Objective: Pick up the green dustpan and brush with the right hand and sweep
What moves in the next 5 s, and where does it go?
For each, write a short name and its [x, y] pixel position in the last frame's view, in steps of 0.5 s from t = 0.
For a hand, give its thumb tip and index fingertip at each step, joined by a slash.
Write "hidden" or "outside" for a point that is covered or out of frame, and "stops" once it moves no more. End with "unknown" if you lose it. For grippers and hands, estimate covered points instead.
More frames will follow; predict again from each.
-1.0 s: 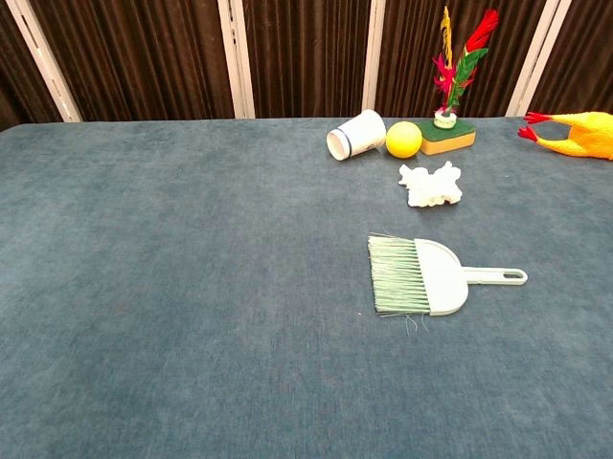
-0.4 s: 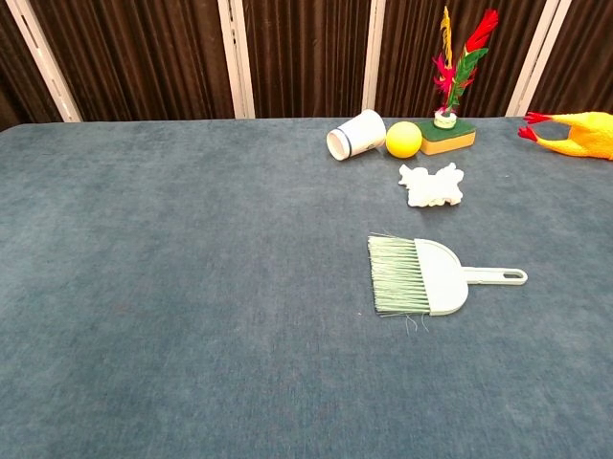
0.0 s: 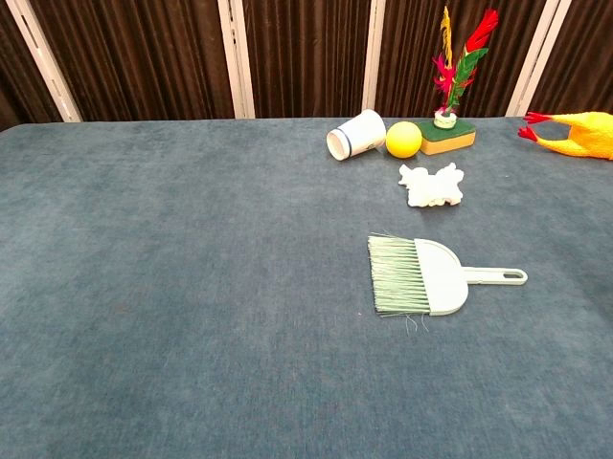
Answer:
pale green hand brush: [433, 276] [433, 276] [433, 276] [433, 276] [437, 272] [445, 261] [442, 185] [422, 176] [458, 174] [563, 141] [538, 105]
crumpled white paper: [432, 186] [432, 186] [432, 186] [432, 186] [432, 186] [432, 186] hidden [432, 186] [458, 187] [480, 183] [485, 182]
five-fingered robot hand: outside [553, 245]/[537, 213] [519, 288]/[508, 261] [506, 289]/[497, 263] [505, 284]/[500, 261] [514, 261]/[513, 243] [515, 180]/[513, 163] [485, 164]/[484, 147] [518, 162]/[516, 145] outside outside

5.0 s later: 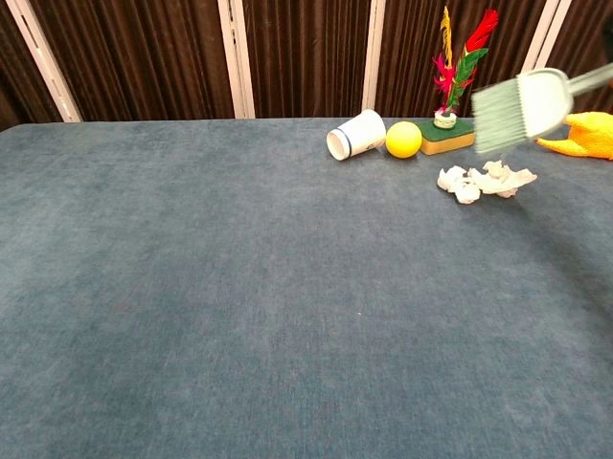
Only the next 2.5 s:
pale green hand brush: [538, 105] [488, 150] [521, 169] [611, 140] [602, 129] [562, 165]
crumpled white paper: [485, 182] [485, 182] [496, 183] [529, 178] stops
five-fingered robot hand: outside [553, 131]/[547, 113] [586, 159]/[583, 142] outside outside outside

